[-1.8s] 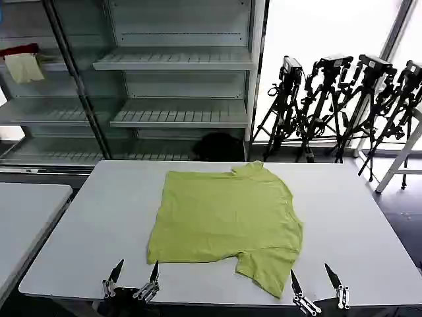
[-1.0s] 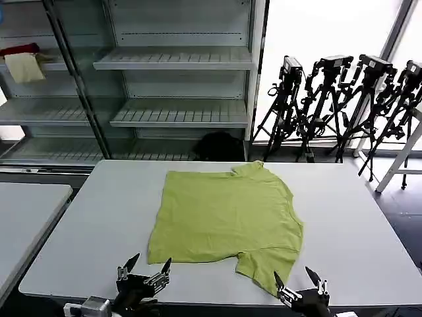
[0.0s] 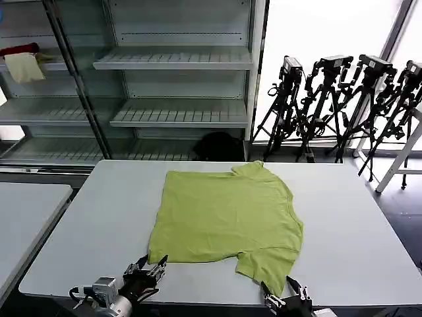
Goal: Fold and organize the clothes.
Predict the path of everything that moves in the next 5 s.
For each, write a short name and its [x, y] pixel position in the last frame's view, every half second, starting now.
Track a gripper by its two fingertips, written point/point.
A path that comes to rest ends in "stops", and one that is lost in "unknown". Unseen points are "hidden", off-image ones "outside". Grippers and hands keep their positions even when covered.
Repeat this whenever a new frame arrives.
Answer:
green t-shirt: [229, 221] [229, 220] [229, 216] [229, 207] [228, 200] stops
robot's left gripper: [159, 255]/[159, 255] [158, 254]/[158, 254] [159, 237]/[159, 237] [161, 208]/[161, 208] [164, 196]/[164, 196] [164, 199]/[164, 199] [162, 204]/[162, 204] [152, 206]/[174, 206] [146, 206]/[169, 207] [153, 213]/[175, 212] [150, 217]/[171, 215]
robot's right gripper: [264, 278]/[281, 274] [275, 268]/[275, 268] [280, 246]/[280, 246] [282, 209]/[282, 209] [277, 187]/[277, 187] [277, 194]/[277, 194] [281, 205]/[281, 205] [275, 210]/[296, 203] [285, 210]/[309, 205] [294, 217]/[316, 215] [287, 217]/[305, 214]

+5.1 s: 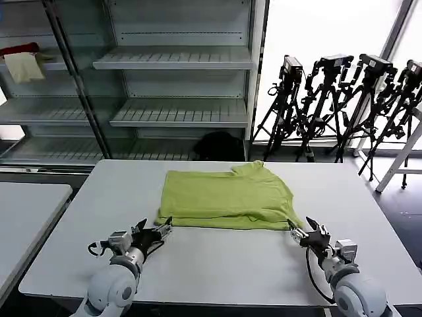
green t-shirt: [228, 199] [228, 199] [229, 199] [228, 200] [225, 212] [222, 224] [220, 236] [217, 247] [216, 253] stops
robot's left gripper: [152, 217]/[169, 215] [164, 219]/[164, 219] [166, 218]/[166, 218] [163, 218]/[163, 218] [157, 223]/[157, 223] [149, 237]/[149, 237] [140, 259]/[140, 259] [130, 279]/[130, 279] [113, 287]/[143, 286] [105, 278]/[137, 278] [122, 234]/[151, 235]
robot's right gripper: [287, 218]/[303, 215] [290, 221]/[294, 220] [292, 218]/[292, 218] [291, 217]/[291, 217] [289, 224]/[289, 224] [290, 241]/[290, 241] [292, 264]/[292, 264] [296, 280]/[296, 280] [283, 290]/[309, 283] [291, 269]/[319, 262] [275, 215]/[298, 207]

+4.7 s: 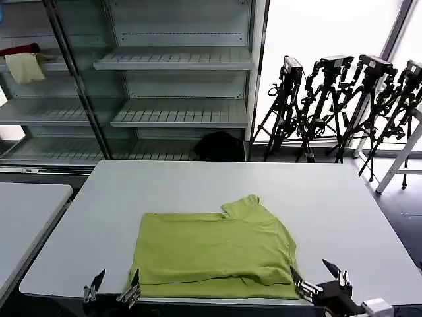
green t-shirt: [217, 254] [217, 254] [217, 254] [217, 254] [217, 254] [217, 254] [217, 254] [217, 252] [217, 256] [218, 264] [218, 269]
robot's left gripper: [109, 262]/[141, 263] [130, 223]/[156, 224] [134, 209]/[157, 209] [138, 210]/[159, 209] [149, 212]/[149, 212] [153, 217]/[153, 217] [152, 211]/[152, 211] [149, 207]/[149, 207] [151, 220]/[151, 220] [140, 232]/[140, 232] [138, 243]/[138, 243]
robot's right gripper: [288, 247]/[316, 240] [265, 203]/[286, 196] [250, 191]/[268, 184] [245, 196]/[262, 188] [244, 199]/[253, 195] [248, 201]/[248, 201] [250, 196]/[250, 196] [255, 191]/[255, 191] [262, 209]/[262, 209] [273, 226]/[273, 226] [279, 236]/[279, 236]

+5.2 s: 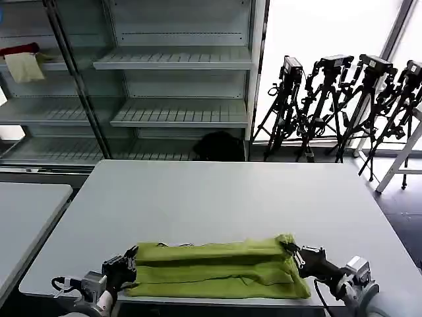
green t-shirt: [218, 270] [222, 271] [224, 272] [226, 272] [226, 272] [227, 272] [228, 271] [180, 262] [133, 254] [147, 253] [159, 255]
robot's left gripper: [138, 248]/[138, 248] [128, 253]/[153, 260] [123, 252]/[148, 260] [130, 249]/[158, 254] [138, 256]/[164, 253] [159, 262]/[160, 262] [165, 259]/[165, 259] [113, 236]/[113, 236] [60, 221]/[60, 221] [124, 217]/[124, 217] [168, 234]/[168, 234]
robot's right gripper: [280, 243]/[280, 243] [281, 253]/[295, 247] [285, 252]/[311, 248] [298, 228]/[326, 224] [304, 233]/[330, 226] [304, 231]/[330, 223] [304, 229]/[329, 220] [298, 225]/[323, 216] [295, 220]/[320, 211] stops

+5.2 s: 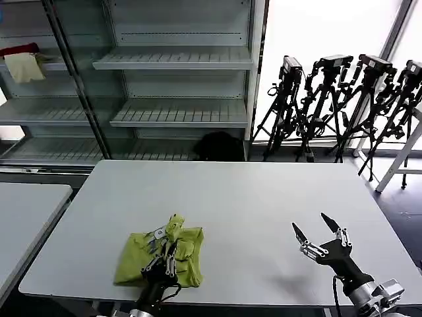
green t-shirt: [162, 256] [162, 257] [162, 257] [163, 258] [164, 258] [164, 258] [164, 258] [165, 258] [165, 258] [141, 247] [101, 230]
robot's left gripper: [176, 237]/[177, 237] [177, 234]/[178, 234] [172, 235]/[197, 240] [182, 235]/[209, 244] [162, 229]/[190, 237] [117, 239]/[144, 238] [116, 251]/[142, 246] [136, 250]/[138, 250] [141, 249]/[141, 249] [123, 234]/[123, 234] [56, 188]/[56, 188]

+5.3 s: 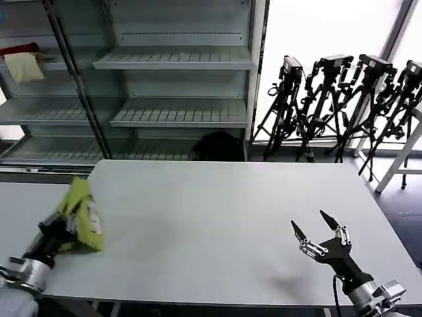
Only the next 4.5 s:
green t-shirt: [77, 220] [121, 228] [150, 231] [157, 233] [158, 233] [158, 233] [159, 232] [168, 230] [211, 225] [240, 220]
robot's left gripper: [85, 199]/[85, 199] [158, 215]/[160, 216] [175, 201]/[198, 213] [148, 186]/[176, 197] [127, 201]/[156, 210] [125, 209]/[153, 218] [129, 213]/[157, 222] [128, 215]/[155, 223] stops
robot's right gripper: [292, 217]/[317, 208] [289, 218]/[314, 208] [288, 216]/[313, 207] [255, 215]/[278, 208] [194, 223]/[216, 216] [181, 228]/[198, 222] [189, 223]/[189, 223] [197, 217]/[197, 217] [235, 215]/[255, 207] [277, 212]/[298, 203]

